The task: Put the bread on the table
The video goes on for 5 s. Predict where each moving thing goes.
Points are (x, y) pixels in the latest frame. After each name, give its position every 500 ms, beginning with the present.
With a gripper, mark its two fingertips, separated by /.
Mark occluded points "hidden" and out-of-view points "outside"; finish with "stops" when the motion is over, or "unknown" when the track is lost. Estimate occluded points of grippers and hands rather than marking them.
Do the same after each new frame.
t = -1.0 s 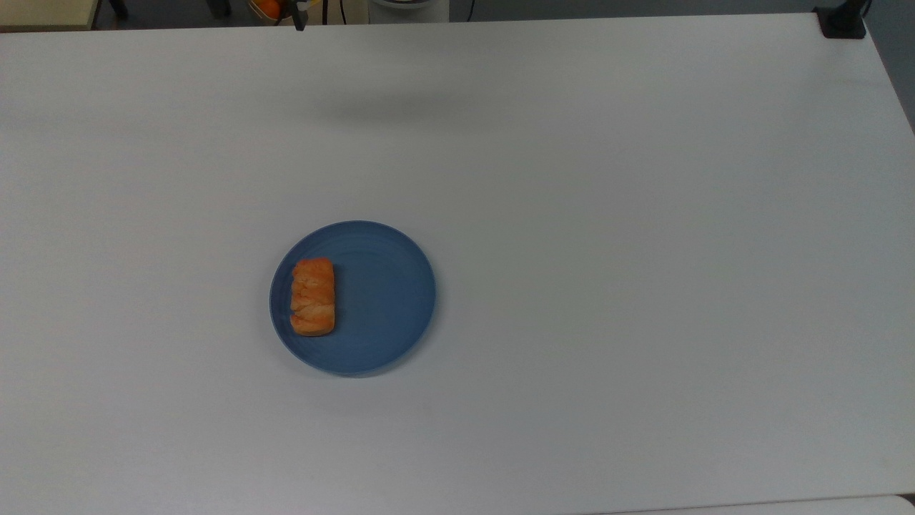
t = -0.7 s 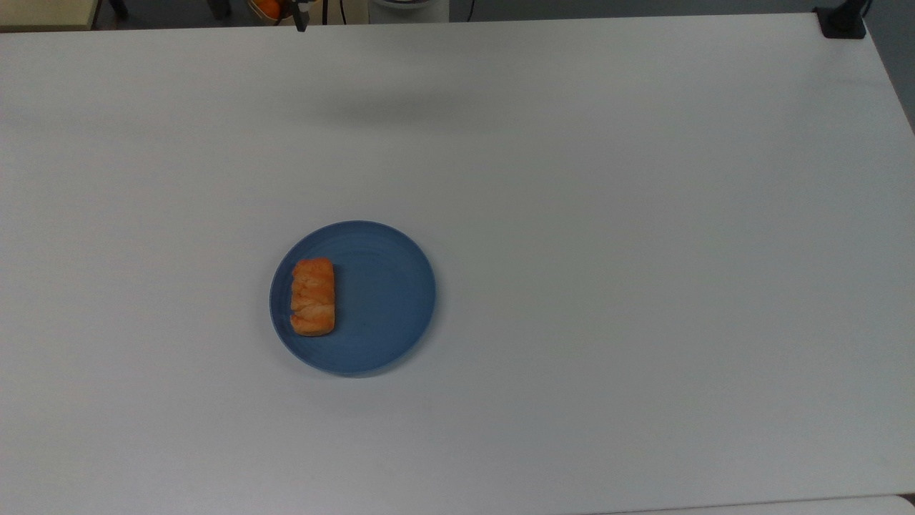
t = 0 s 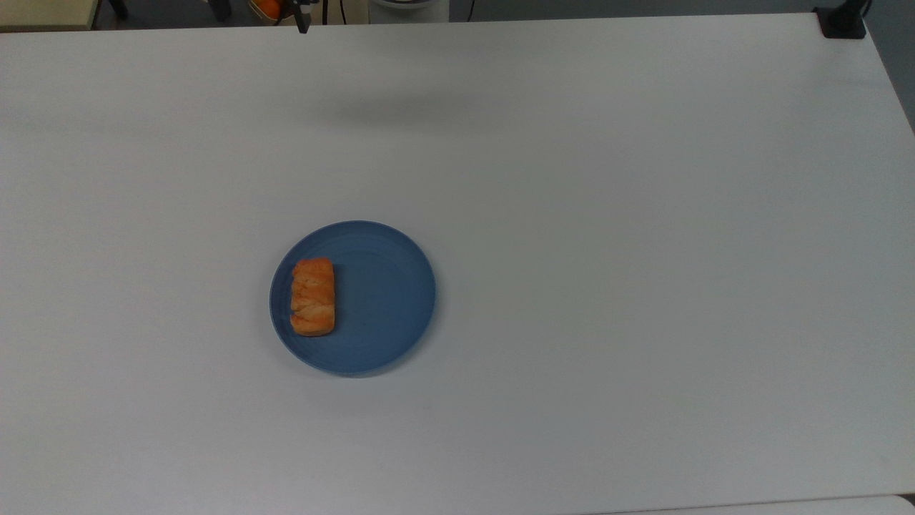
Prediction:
golden-brown bread: (313, 296) (313, 296) (313, 296) (313, 296) (313, 296) (313, 296) (321, 299) (327, 300) (305, 300) (184, 240) (76, 230)
gripper: (228, 18)/(302, 28) (227, 17)/(302, 28) (229, 21)/(303, 31) (254, 137)/(326, 146) (257, 237)/(324, 247) (272, 281)/(337, 290) (304, 293)/(353, 298) (323, 299)/(334, 300) (305, 297)/(314, 297) (190, 235)/(198, 236) (70, 225)/(79, 226)

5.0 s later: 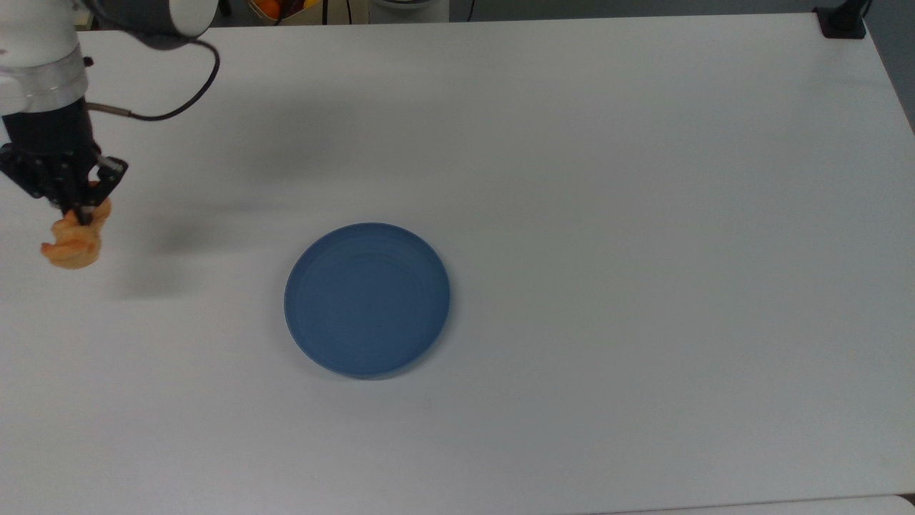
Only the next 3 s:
golden-brown bread: (77, 229) (54, 257) (71, 292) (75, 299) (69, 295) stops
gripper: (74, 223)/(82, 225) (48, 250)/(56, 252) (72, 287)/(79, 288) (78, 296)/(88, 298) (53, 285)/(110, 302) (37, 282)/(101, 304) (35, 229)/(96, 257)

